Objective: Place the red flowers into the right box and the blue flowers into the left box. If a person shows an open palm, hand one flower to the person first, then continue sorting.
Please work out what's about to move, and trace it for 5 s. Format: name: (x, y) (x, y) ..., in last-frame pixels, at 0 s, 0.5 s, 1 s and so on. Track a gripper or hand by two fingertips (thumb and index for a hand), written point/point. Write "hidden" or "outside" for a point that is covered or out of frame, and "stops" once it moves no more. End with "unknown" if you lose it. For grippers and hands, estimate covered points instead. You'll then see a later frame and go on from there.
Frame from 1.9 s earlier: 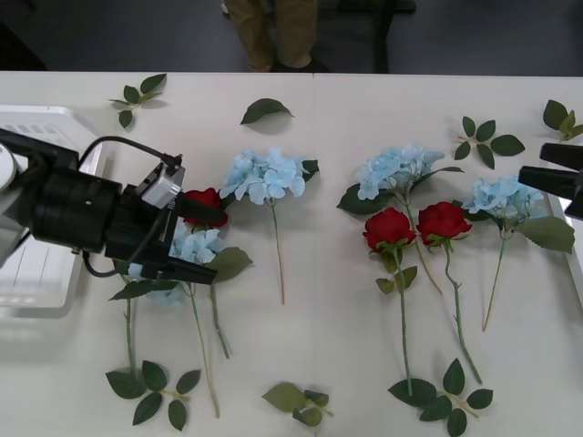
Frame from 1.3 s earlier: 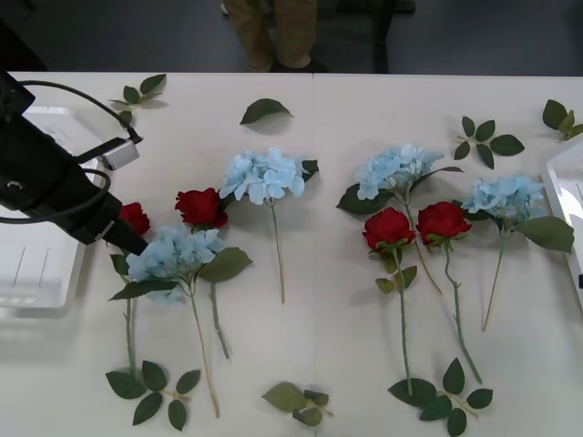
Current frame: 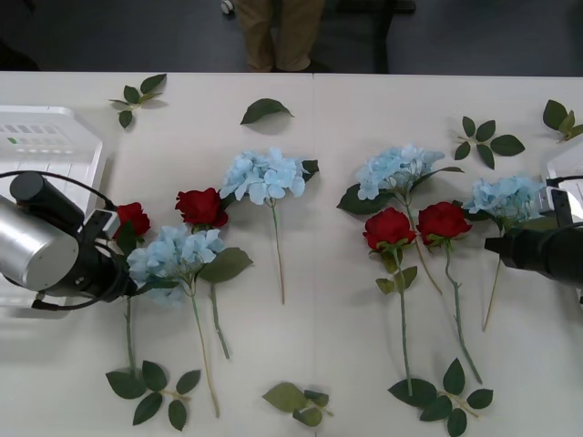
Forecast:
red rose with leaves: (129, 269) (131, 269) (132, 269) (133, 261) (135, 222) (158, 177) (262, 105) (332, 97) (346, 96) stops
blue hydrangea: (510, 229) (506, 196) (502, 163) (493, 129) (461, 90) (440, 61) (465, 73) (522, 198) (511, 235) (501, 224) (529, 204)
robot's left gripper: (132, 290)/(82, 280) (148, 293)/(101, 284) (135, 285)/(125, 283) (128, 285)/(127, 284) (68, 263)/(66, 263) (162, 205)/(161, 204) (272, 151)/(271, 150) (356, 147)/(355, 146) stops
robot's right gripper: (489, 244)/(517, 248) (482, 250)/(500, 250) (482, 245)/(483, 245) (476, 154)/(476, 154) (464, 86)/(464, 86) (398, 72)/(398, 72) (433, 118)/(433, 118) (525, 241)/(525, 241) (497, 265)/(504, 262) (476, 242)/(495, 235) (552, 171)/(558, 164)

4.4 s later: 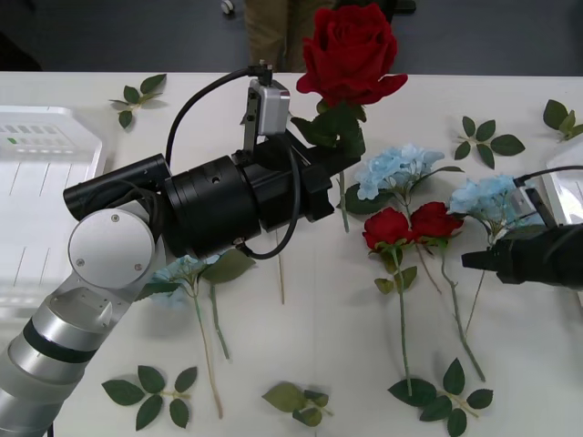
red rose with leaves: (347, 96) (348, 96) (347, 97) (347, 97) (346, 97) (349, 81) (398, 59) hidden hidden hidden (581, 202)
blue hydrangea: (494, 229) (528, 204) stops
robot's left gripper: (356, 147)/(355, 146) (356, 147)/(354, 146) (356, 147)/(354, 146) (355, 148)/(354, 146) (355, 148)/(353, 147) (360, 153)/(347, 142) (376, 166)/(334, 132) (370, 168)/(330, 136) (251, 251)/(228, 219) (147, 257)/(106, 242) (156, 250)/(103, 260)
robot's right gripper: (465, 259)/(487, 253) (568, 173)/(581, 166) (451, 220)/(457, 193) (359, 231)/(367, 202) (317, 216)/(321, 205) (319, 204)/(319, 204) (347, 186)/(347, 185) (539, 163)/(539, 163) outside outside outside

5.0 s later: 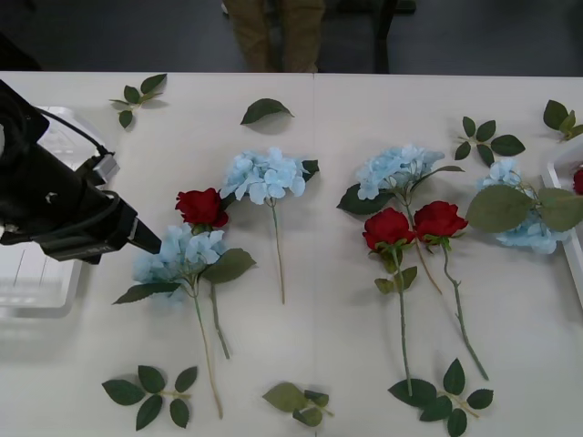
blue hydrangea: (532, 206) (532, 206) (532, 206) (532, 206) (530, 206) (518, 201) (522, 148) (496, 105) (435, 105) (404, 91) (407, 88)
blue hydrangea: (188, 292) (188, 292) (189, 292) (201, 279) (203, 272) (202, 270) (202, 270) (200, 267) (186, 278) (168, 284) (97, 210)
red rose: (208, 251) (208, 251) (208, 251) (209, 244) (211, 240) stops
robot's left gripper: (156, 250)/(103, 260) (187, 324)/(126, 331) (188, 330)/(131, 336) (218, 314)/(168, 326) (228, 304)/(177, 316) (231, 294)/(179, 308) (218, 282)/(169, 295) (213, 262)/(174, 271) (192, 277)/(190, 277) (173, 286)/(171, 287) (121, 209)/(119, 209)
robot's right gripper: outside outside outside (578, 162)/outside (519, 190)/(541, 215) (511, 203)/(512, 204) (535, 175)/(536, 175) (487, 126)/(487, 126) (425, 138)/(425, 138) (388, 123)/(388, 123) (392, 117)/(392, 117)

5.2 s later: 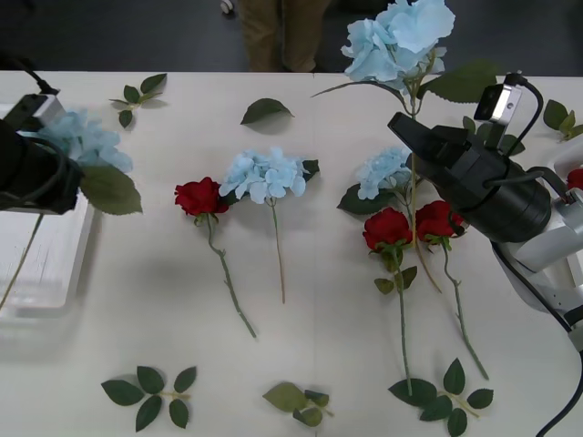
blue hydrangea: (409, 87) (410, 86) (411, 85) (407, 85) (382, 93) (356, 101) (347, 104) (349, 103) stops
blue hydrangea: (69, 180) hidden hidden hidden hidden (14, 184) stops
robot's left gripper: (66, 202)/(64, 202) outside outside outside outside (118, 176)/(94, 165) (187, 204)/(189, 183) (315, 186)/(307, 170) (354, 201)/(345, 190) (367, 229)/(358, 217) (393, 213)/(380, 203)
robot's right gripper: (394, 115)/(393, 115) (396, 112)/(396, 112) (396, 112)/(396, 112) (396, 112)/(396, 112) (377, 119)/(376, 119) (334, 138)/(334, 138) (336, 134)/(335, 134) stops

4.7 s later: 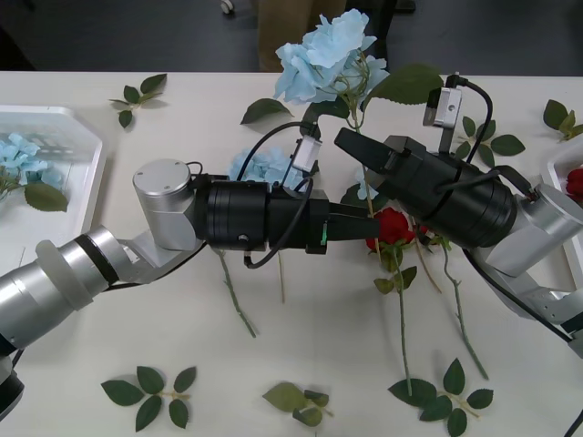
blue hydrangea: (352, 100) (352, 99) (354, 99) (354, 101) (320, 113) (161, 127) (32, 115) hidden hidden hidden hidden
red rose: (448, 267) (448, 267) (448, 267) (448, 267) (448, 267) (448, 267) (448, 267) (448, 267) (447, 266) (446, 265) (455, 239)
human hand: outside outside outside outside outside (305, 68)/(322, 62) (263, 145)/(291, 170) (260, 162)/(292, 195) stops
robot's left gripper: (379, 227)/(369, 216) (394, 212)/(383, 203) (392, 207)/(391, 207) (392, 207)/(392, 207) (362, 212)/(362, 212) (160, 224)/(160, 224) outside outside outside outside outside
robot's right gripper: (337, 132)/(337, 132) (337, 131)/(337, 131) (338, 129)/(338, 129) (358, 118)/(355, 118) (444, 146)/(438, 140) (474, 156)/(479, 149) (482, 196)/(502, 183) (473, 231)/(498, 220) (433, 268)/(463, 262) (425, 256)/(437, 253) (427, 246)/(428, 246)

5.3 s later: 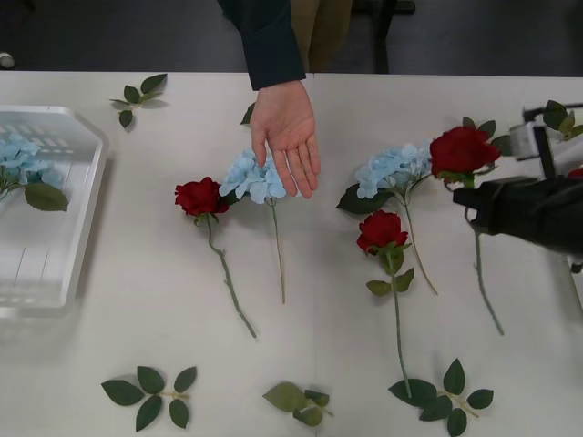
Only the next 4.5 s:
blue hydrangea: hidden hidden hidden hidden hidden hidden (13, 168) (18, 173) (27, 182) (36, 191)
red rose: (470, 202) (486, 77) (383, 50) (369, 46) (355, 44) hidden hidden hidden hidden hidden
human hand: (261, 165)/(292, 195) (261, 164)/(291, 194) (356, 86)/(346, 118) (374, 72)/(392, 92) (360, 71)/(376, 93) outside outside outside outside outside
robot's left gripper: outside outside outside outside outside outside outside outside outside (19, 262)/outside
robot's right gripper: (454, 196)/(454, 196) (467, 77)/(467, 77) (372, 8)/(372, 8) (357, 0)/outside (334, 9)/outside (434, 119)/(473, 100) (471, 204)/(512, 196) (450, 202)/(491, 204) (407, 203)/(447, 198) (397, 208)/(420, 202)

